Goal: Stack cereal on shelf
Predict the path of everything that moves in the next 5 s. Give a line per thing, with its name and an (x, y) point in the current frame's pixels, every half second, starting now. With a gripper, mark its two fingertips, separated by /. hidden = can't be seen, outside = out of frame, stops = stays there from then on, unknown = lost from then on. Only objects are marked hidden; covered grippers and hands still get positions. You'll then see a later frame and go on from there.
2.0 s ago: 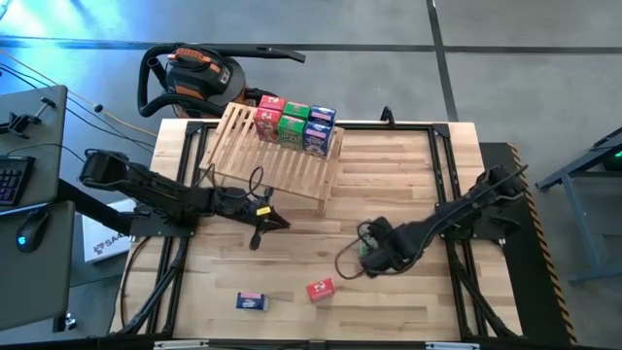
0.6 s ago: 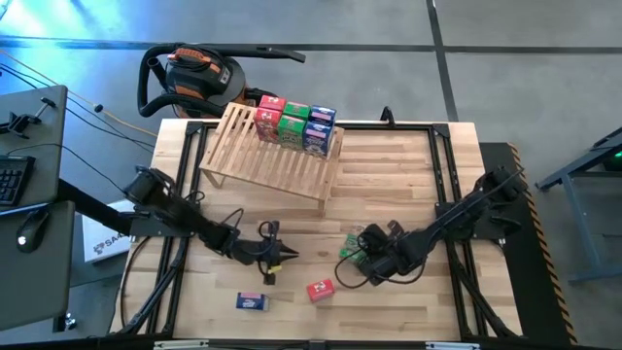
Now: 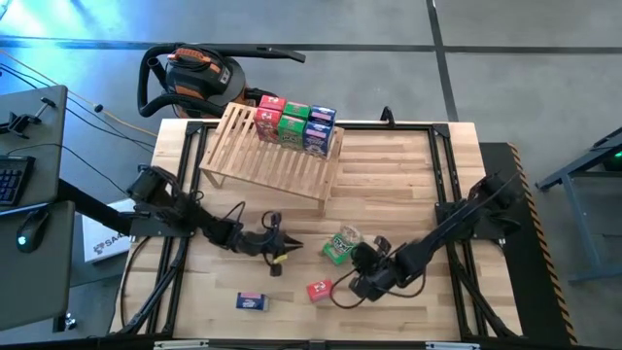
green cereal box: (341, 245) (341, 244) (324, 246) (321, 248) (323, 250) (326, 247) (326, 247) (326, 243) (325, 241) (325, 232) (326, 228)
robot's left gripper: (303, 244)/(303, 246) (306, 241)/(306, 243) (304, 242)/(304, 244) (301, 248)/(301, 249) (305, 257)/(305, 259) (308, 255)/(307, 256) (310, 249)/(310, 250) (312, 241)/(312, 242) (312, 240)/(312, 241) (313, 232)/(314, 233) (315, 226)/(315, 227)
robot's right gripper: (352, 263)/(352, 263) (367, 241)/(367, 241) (344, 237)/(344, 237) (332, 259)/(332, 259) (327, 262)/(327, 262) (328, 260)/(328, 260) (327, 259)/(327, 259) (327, 259)/(327, 259) (334, 263)/(335, 262) (338, 263)/(344, 253) (331, 243)/(339, 226)

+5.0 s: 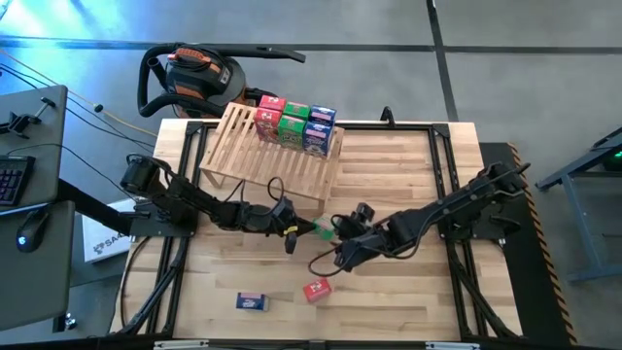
green cereal box: (326, 228) (327, 228) (325, 228) (323, 228) (317, 228) (307, 218) (307, 218) (307, 218) (307, 218) hidden hidden
robot's left gripper: (315, 226)/(315, 227) (315, 225)/(316, 226) (315, 225)/(316, 226) (315, 226)/(316, 227) (313, 233)/(313, 237) (287, 221)/(287, 226) (277, 224)/(277, 224) stops
robot's right gripper: (331, 243)/(339, 226) (324, 241)/(332, 222) (323, 236)/(332, 219) (326, 235)/(332, 222) (327, 240)/(332, 228) (323, 245)/(328, 233) (309, 236)/(321, 222) (297, 225)/(314, 213) (298, 223)/(316, 214) (301, 220)/(315, 214) (299, 238)/(307, 231)

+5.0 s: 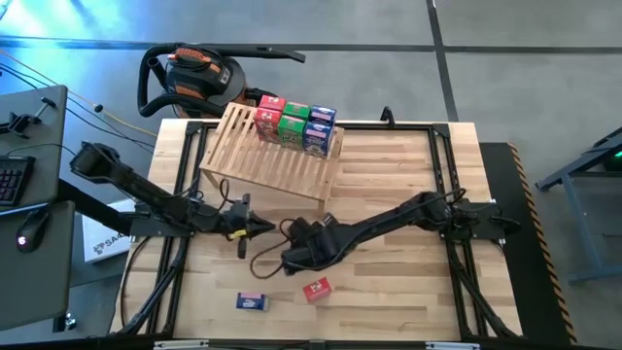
robot's left gripper: (275, 227)/(275, 227) (267, 223)/(267, 223) (265, 222)/(265, 222) (265, 222)/(265, 222) (265, 222)/(265, 222) (265, 220)/(265, 221) (265, 220)/(265, 220) (265, 221)/(265, 221) (265, 223)/(265, 223) (265, 230)/(265, 230) (270, 232)/(270, 233)
robot's right gripper: (299, 238)/(307, 231) (295, 226)/(301, 215) (283, 174)/(288, 162) (284, 156)/(290, 144) (280, 148)/(288, 132) (310, 162)/(313, 155) (302, 155)/(302, 154) (303, 159)/(303, 159) (289, 215)/(289, 215) (308, 220)/(308, 220) (313, 228)/(313, 228)

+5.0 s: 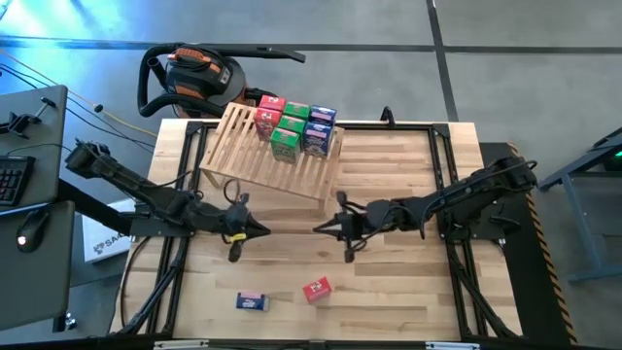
blue cereal box: (252, 302) (252, 302) (252, 302) (253, 300) (253, 297) (265, 263) (298, 209) (309, 179) (313, 157) (315, 148) (314, 148)
robot's left gripper: (270, 232)/(270, 233) (259, 258)/(257, 269) (248, 280)/(246, 304) (249, 285)/(247, 309) (252, 286)/(249, 302) (261, 258)/(258, 267) (291, 196)/(288, 206) (306, 161)/(304, 171) (305, 143)/(303, 157) (306, 137)/(304, 153) (309, 155)/(306, 168)
robot's right gripper: (313, 228)/(313, 228) (320, 228)/(320, 228) (320, 229)/(320, 229) (320, 229)/(320, 229) (320, 231)/(320, 231) (322, 239)/(322, 239) stops

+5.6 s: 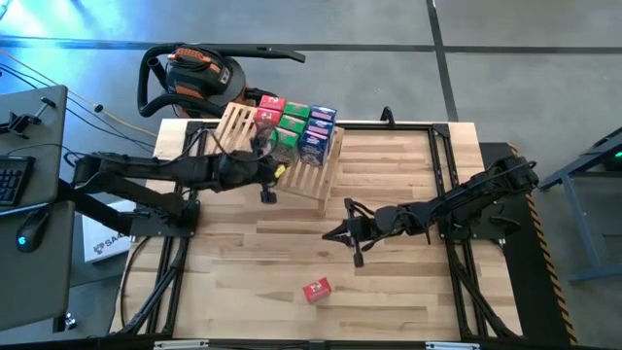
red cereal box: (317, 291) (317, 291) (317, 291) (317, 291) (317, 291) (317, 291) (317, 291) (314, 287) (306, 277) (289, 259) (269, 259)
robot's left gripper: (289, 163)/(289, 164) (293, 155)/(293, 156) (286, 189)/(286, 190) (279, 216)/(279, 217) (279, 216)/(279, 217) (278, 217)/(278, 217) (278, 217)/(278, 217) (278, 222)/(278, 223) (275, 232)/(274, 240) (273, 238)/(269, 256) (265, 246)/(262, 268)
robot's right gripper: (322, 238)/(322, 238) (322, 237)/(322, 237) (322, 250)/(321, 241) (334, 286)/(329, 264) (329, 294)/(325, 273) (327, 293)/(324, 273) (326, 295)/(323, 275) (322, 296)/(319, 279) (312, 283)/(311, 270) (296, 265)/(296, 253) (273, 263)/(275, 251)

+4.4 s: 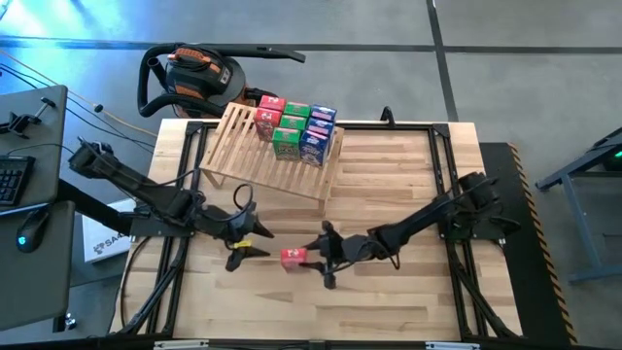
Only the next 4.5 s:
red cereal box: (294, 259) (269, 260) (269, 255) (266, 254) (264, 253) (251, 219) (256, 178) (259, 144) (261, 140) (261, 139)
robot's left gripper: (274, 238)/(270, 254) (267, 248)/(263, 270) (266, 241)/(263, 264) (264, 243)/(262, 261) (264, 244)/(261, 256) (249, 213)/(246, 225) (247, 158)/(245, 171) (255, 137)/(253, 149) (258, 130)/(256, 144) (256, 126)/(254, 142)
robot's right gripper: (300, 264)/(300, 252) (275, 266)/(276, 254) (270, 261)/(271, 249) (270, 261)/(271, 249) (270, 264)/(272, 247) (293, 274)/(294, 260) (299, 278)/(298, 277) stops

